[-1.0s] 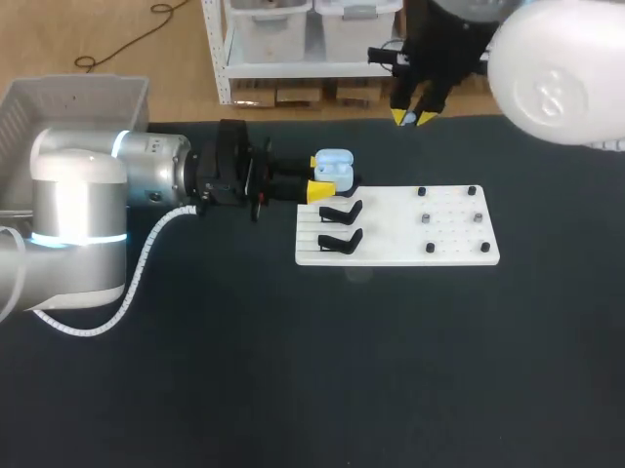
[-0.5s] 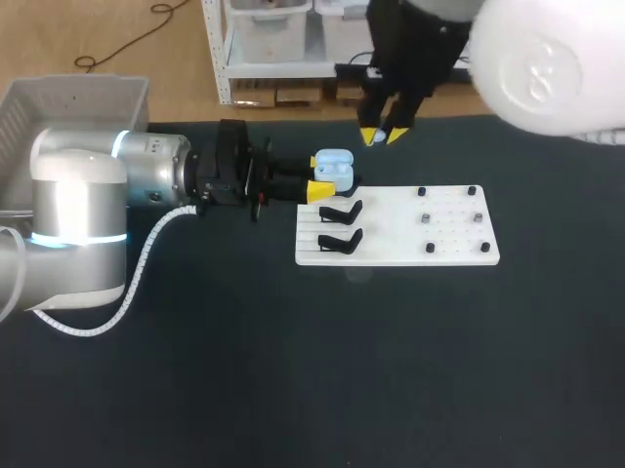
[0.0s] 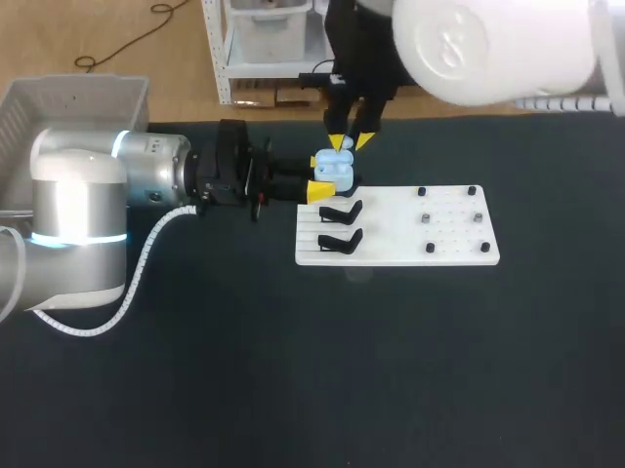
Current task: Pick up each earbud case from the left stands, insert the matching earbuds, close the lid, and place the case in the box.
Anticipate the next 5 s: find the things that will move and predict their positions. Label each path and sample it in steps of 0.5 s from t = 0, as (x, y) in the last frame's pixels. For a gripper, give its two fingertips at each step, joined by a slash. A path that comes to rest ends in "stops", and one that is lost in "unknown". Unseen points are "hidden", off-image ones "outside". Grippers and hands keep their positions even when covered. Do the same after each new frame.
light blue earbud: (346, 144) (336, 156) (330, 160) (330, 159) (328, 161) (328, 163) stops
robot's right gripper: (341, 147)/(353, 146) (330, 159)/(341, 157) (323, 164)/(335, 162) (324, 162)/(335, 160) (322, 165)/(333, 162) (323, 167)/(334, 165) (322, 166)/(333, 164) (320, 167)/(331, 165) (296, 156)/(346, 149) (337, 107)/(400, 120) (347, 134)/(406, 150)

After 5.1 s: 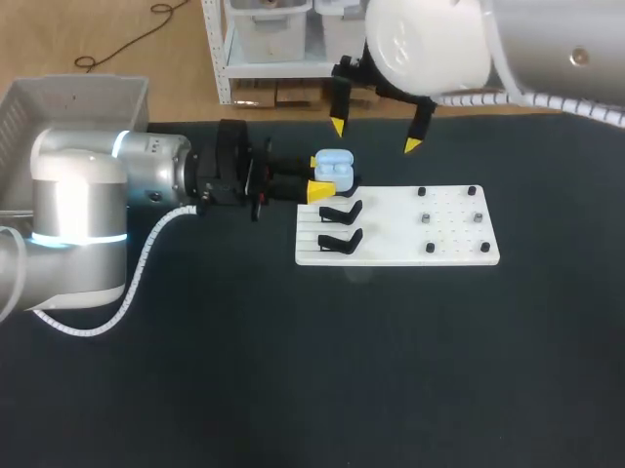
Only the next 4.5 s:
light blue earbud case: (334, 172) (334, 172) (334, 172) (334, 175) (334, 175) (331, 161) (269, 115) (150, 59) (69, 65) (47, 76)
robot's left gripper: (335, 173)/(334, 185) (335, 173)/(334, 185) (335, 173)/(334, 185) (335, 173)/(334, 185) (335, 173)/(334, 185) (332, 159)/(331, 171) (283, 109)/(284, 122) (148, 60)/(154, 71) (46, 72)/(57, 79) (40, 75)/(52, 82)
robot's right gripper: (346, 135)/(405, 150) (349, 145)/(410, 158) (347, 152)/(410, 166) (350, 158)/(413, 172) (361, 119)/(424, 136) (393, 144)/(455, 160) (397, 149)/(459, 165) stops

